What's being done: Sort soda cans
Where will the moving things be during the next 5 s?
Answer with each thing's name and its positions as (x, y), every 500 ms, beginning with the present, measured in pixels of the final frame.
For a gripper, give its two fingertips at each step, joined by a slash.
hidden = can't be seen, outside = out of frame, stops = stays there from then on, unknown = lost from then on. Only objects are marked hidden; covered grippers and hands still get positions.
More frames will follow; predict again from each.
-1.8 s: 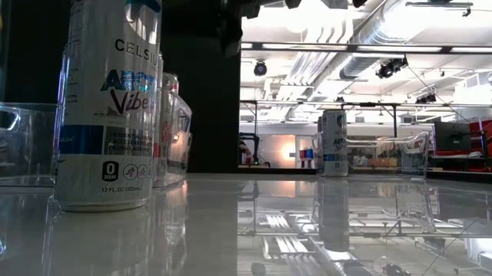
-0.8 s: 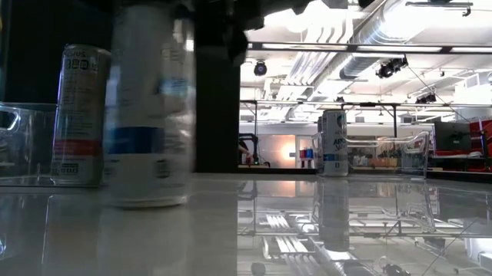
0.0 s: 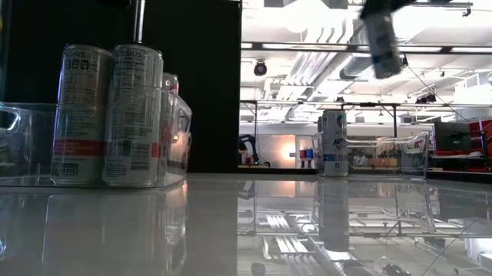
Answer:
white and blue Arctic Vibe can: (382, 44) (374, 81) (361, 128) (359, 135) (358, 142) (358, 146) stops
right gripper: (363, 17)/(375, 17) (361, 57)/(387, 56) (346, 105)/(371, 106) (342, 107)/(364, 108) (339, 109)/(358, 110) (339, 96)/(355, 100) (323, 64)/(335, 67) (277, 31)/(279, 27) (250, 61)/(251, 43) (246, 77)/(242, 61) (245, 57)/(243, 45)

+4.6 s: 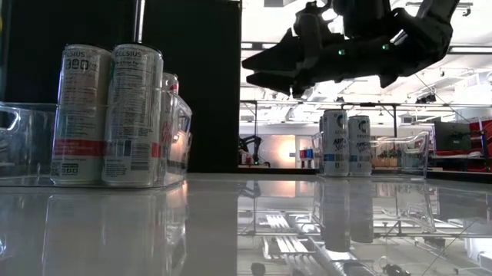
white and blue Arctic Vibe can: hidden hidden hidden hidden (9, 88) (76, 89) (140, 88) (214, 81) (241, 85) (230, 90) (218, 90)
white and red Peach Vibe can: (134, 116) (134, 116) (134, 116) (134, 116) (134, 116) (134, 116) hidden (140, 117) (142, 117) stops
left gripper: outside outside outside outside outside outside (132, 5)/(150, 17) (211, 7)/(210, 23) (238, 8)/(231, 28) (213, 5)/(212, 42) (180, 1)/(188, 56)
right gripper: (246, 79)/(241, 64) (244, 52)/(244, 41) (243, 25)/(246, 18) (241, 4)/(247, 0) (240, 7)/(246, 2) (243, 24)/(247, 8) (246, 50)/(244, 10) (293, 38)/(300, 3) (303, 51)/(309, 16) (296, 60)/(301, 23) (294, 50)/(300, 15)

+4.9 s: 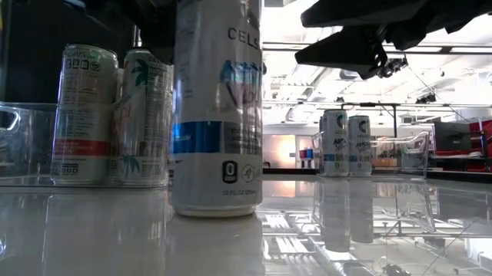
white and blue Arctic Vibe can: (218, 90) (218, 90) (218, 92) (218, 92) (218, 92) (224, 85) (272, 72) (376, 62) (382, 80) (370, 110) (371, 136)
left gripper: (184, 2)/(188, 60) (161, 0)/(184, 42) outside outside outside outside outside outside outside outside outside
right gripper: (295, 57)/(301, 19) (287, 24)/(296, 0) (277, 21)/(286, 0) outside outside outside outside (387, 28)/(417, 29) (370, 52)/(398, 52) (354, 85)/(381, 81) (352, 112)/(378, 105)

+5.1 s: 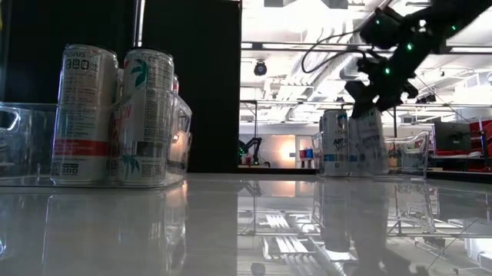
white and blue Arctic Vibe can: (371, 140) (362, 143) stops
white and red Peach Vibe can: (85, 115) (85, 115) (85, 115) (85, 115) (85, 115) (85, 115) (85, 115) (85, 115) (84, 115) (83, 114) (97, 119)
white and red Peach Vibe can: (157, 127) (157, 127) (157, 127) (157, 127) (157, 127) (157, 127) (157, 127) (157, 127) (157, 127) (158, 127) (172, 127)
clear plastic bin: (89, 141) (89, 141) (89, 141) (89, 141) (89, 141) (89, 141) (89, 141) (89, 141) (89, 141) (91, 141) (113, 143)
right gripper: (352, 117)/(378, 110) (348, 117)/(374, 116) (338, 104)/(359, 107) (328, 61)/(345, 69) (302, 15)/(310, 31) (248, 32)/(254, 32) (186, 63)/(193, 67) (182, 88)/(190, 94) (178, 107)/(188, 116) (174, 104)/(184, 120) (176, 107)/(184, 119)

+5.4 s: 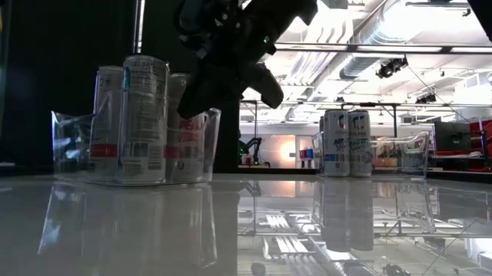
white and red Peach Vibe can: (111, 124) (152, 124) (181, 124) (204, 131) (220, 136) hidden hidden hidden hidden hidden hidden
white and red Peach Vibe can: (144, 120) (178, 116) (200, 115) (216, 124) (233, 132) (246, 133) (248, 138) stops
white and red Peach Vibe can: (186, 128) (223, 125) (247, 124) (256, 131) (267, 135) (278, 134) (276, 138) stops
clear plastic bin: (135, 144) (183, 142) (214, 140) (233, 144) (248, 146) (260, 144) (260, 150) stops
left gripper: outside outside outside outside outside outside outside outside (114, 73)/(119, 67) (128, 95)/(129, 92) (145, 122)/(141, 122)
right gripper: (178, 110)/(185, 118) (216, 107)/(223, 111) (236, 106)/(242, 110) (243, 117)/(248, 120) (252, 125)/(256, 127) (257, 124)/(261, 127) (258, 120)/(262, 122) (256, 77)/(261, 80) (263, 46)/(265, 37) (266, 29)/(266, 19) (268, 15)/(266, 6)

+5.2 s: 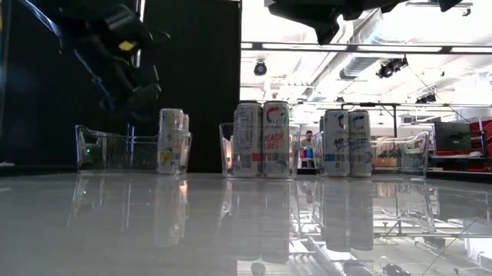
clear plastic bin: (133, 152) (130, 151) (127, 150) (125, 149) (125, 149) (110, 146) (114, 146) (115, 146) (127, 146) (143, 146) (152, 146)
white and yellow Tropical Vibe can: (170, 141) (170, 141) (171, 140) (174, 139) (179, 137) (166, 128) (163, 125) stops
white and yellow Tropical Vibe can: (177, 143) hidden hidden hidden hidden (179, 134) (185, 131) (185, 131) (191, 131) (199, 130) (204, 130)
left gripper: (152, 133)/(146, 134) (157, 138)/(152, 138) (162, 142)/(157, 141) (165, 144)/(160, 143) (163, 143)/(160, 141) (128, 136)/(134, 133) (114, 135)/(125, 134) (109, 133)/(124, 132) (104, 132)/(118, 132) (100, 133)/(111, 131) (97, 133)/(106, 131)
right gripper: (269, 9)/(266, 2) (270, 12)/(268, 2) (270, 16)/(270, 2) (271, 18)/(271, 2) (271, 18)/(271, 2) (269, 5)/(271, 0) (205, 43)/(210, 44) (192, 79)/(200, 86) (188, 93)/(197, 101) (182, 103)/(190, 110) (179, 108)/(187, 115)

